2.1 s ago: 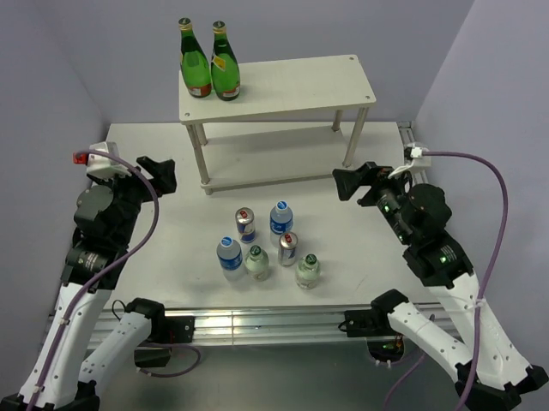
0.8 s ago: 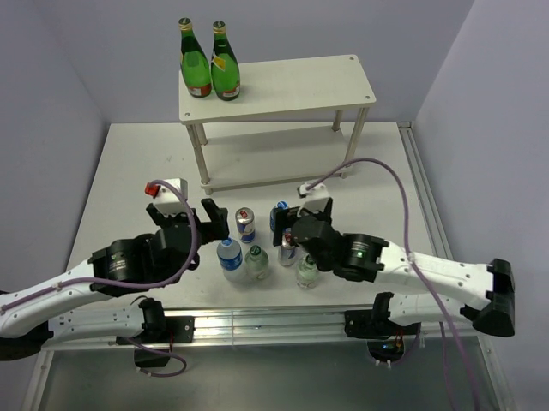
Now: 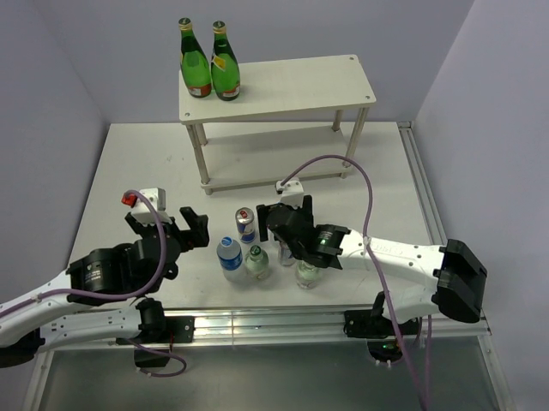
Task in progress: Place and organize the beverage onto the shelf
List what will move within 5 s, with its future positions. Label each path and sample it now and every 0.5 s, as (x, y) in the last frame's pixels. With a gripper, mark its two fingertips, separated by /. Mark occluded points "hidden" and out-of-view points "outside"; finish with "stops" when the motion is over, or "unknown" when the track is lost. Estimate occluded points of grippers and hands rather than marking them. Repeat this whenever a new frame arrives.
blue-label plastic bottle: hidden hidden hidden hidden (326, 75) (352, 61) (348, 59) stops
robot's left gripper: (171, 219)/(206, 216) (169, 220)/(203, 217) (163, 216)/(198, 213) (159, 219)/(195, 215) (162, 219)/(198, 217) (167, 220)/(203, 219) (169, 220)/(205, 219) stops
robot's right gripper: (264, 221)/(294, 215) (268, 221)/(294, 216) (273, 218)/(294, 215) (278, 125)/(306, 124) (311, 74)/(338, 75) (347, 58)/(374, 62) (343, 55)/(369, 60) (333, 49)/(364, 55) (327, 66)/(355, 70) (323, 72)/(357, 77) (323, 106)/(358, 110)

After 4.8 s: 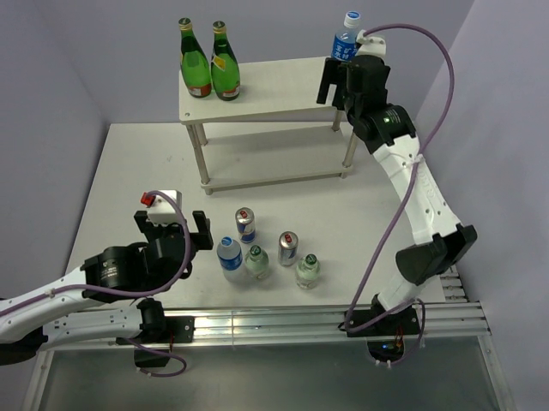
blue-label plastic bottle: (230, 259) (230, 259) (230, 259) (230, 259) hidden hidden hidden hidden (262, 86) (273, 77) (289, 70)
robot's left gripper: (171, 220)/(208, 220) (203, 239)/(237, 247) (212, 267)/(245, 271) (209, 264)/(240, 264) (213, 250)/(243, 250) (218, 249)/(246, 250) (220, 249)/(240, 249) (222, 205)/(247, 205) (244, 87)/(272, 91) (266, 79)/(288, 85) (281, 71)/(302, 78)
robot's right gripper: (326, 87)/(360, 92) (322, 175)/(355, 173) (329, 206)/(361, 204) (331, 212)/(362, 210) (331, 213)/(361, 210) (330, 215)/(360, 212) (330, 215)/(360, 212) (329, 218)/(359, 217) (324, 222)/(352, 222) (324, 228)/(351, 228) (323, 227)/(351, 228)

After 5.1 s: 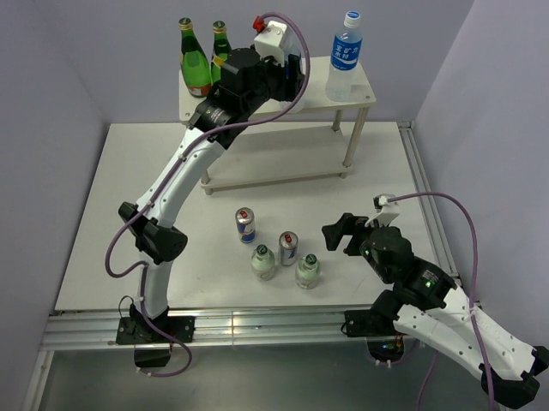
robot's left gripper: (284, 71)/(305, 78) (286, 65)/(307, 73) (289, 62)/(312, 71) (289, 67)/(314, 76) (283, 77)/(312, 89) (270, 109)/(301, 122) (240, 218)/(271, 235) (243, 263)/(271, 275) (250, 263)/(279, 273) (255, 257)/(284, 266) (257, 254)/(278, 259)

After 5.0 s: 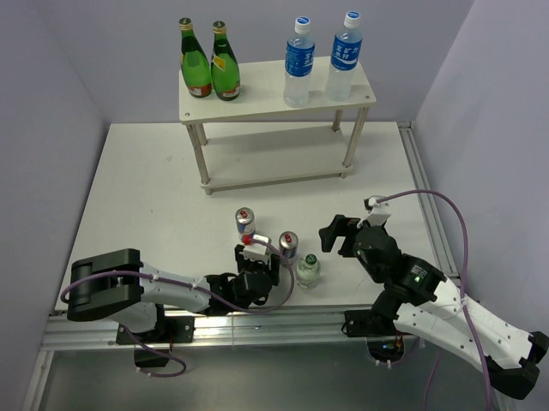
robot's left gripper: (257, 254)/(279, 259) (245, 254)/(267, 261) (238, 233)/(261, 240) (229, 190)/(253, 194) (223, 172)/(246, 173) (224, 160)/(245, 160) (223, 154)/(243, 154) (221, 153)/(243, 152) (219, 153)/(247, 151) (213, 150)/(243, 148) (211, 167)/(243, 167)
robot's right gripper: (320, 231)/(349, 232) (321, 231)/(349, 232) (321, 230)/(349, 232) (321, 230)/(349, 231) (321, 231)/(349, 232) (320, 231)/(348, 232) (320, 231)/(348, 232) (320, 232)/(348, 233) (321, 231)/(349, 232) (323, 230)/(351, 232) (310, 244)/(338, 243)

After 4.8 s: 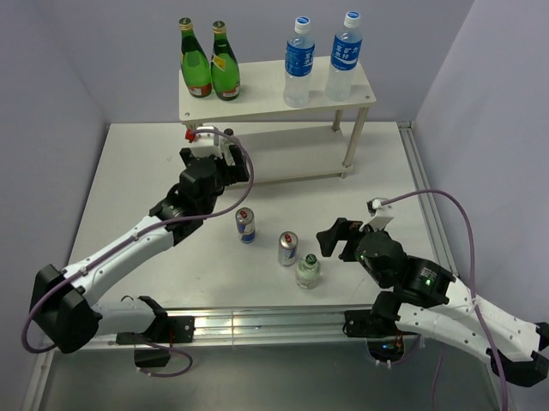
clear glass bottle with green cap: (308, 271) (308, 271) (308, 271) (308, 271) (310, 270) (310, 267) (310, 270) (311, 266) (299, 240) (296, 200) (278, 179)
robot's left gripper: (212, 159)/(244, 157) (206, 176)/(238, 176) (205, 184)/(237, 185) (205, 187)/(237, 188) (206, 188)/(238, 189) (207, 188)/(239, 189) (208, 191)/(240, 192) (207, 191)/(240, 192) (205, 191)/(238, 192) (200, 192)/(233, 193) (172, 182)/(207, 180)
robot's right gripper: (318, 234)/(346, 235) (303, 279)/(334, 276) (301, 281)/(331, 279) (294, 276)/(324, 274) (299, 267)/(328, 264) (297, 262)/(321, 261) (300, 269)/(324, 268) (299, 268)/(324, 268) (278, 245)/(306, 244) (282, 206)/(309, 203) (265, 186)/(289, 182)

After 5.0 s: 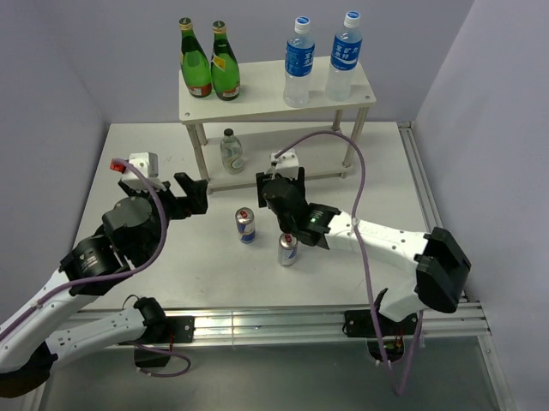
clear glass bottle with green cap: (277, 177) hidden hidden (260, 150) stops
robot's left gripper: (170, 183)/(205, 181) (158, 192)/(194, 189) (158, 193)/(195, 190) (157, 193)/(193, 189) (157, 193)/(194, 190) (157, 193)/(193, 189) (157, 193)/(194, 189) (165, 193)/(201, 190) stops
robot's right gripper: (265, 185)/(289, 181) (256, 169)/(278, 167) (256, 149)/(278, 149) (253, 149)/(274, 149) (249, 147)/(270, 148) (248, 146)/(273, 148) (251, 158)/(280, 159) (271, 190)/(304, 192) (281, 274)/(311, 267) (280, 254)/(308, 253) (274, 245)/(291, 244)

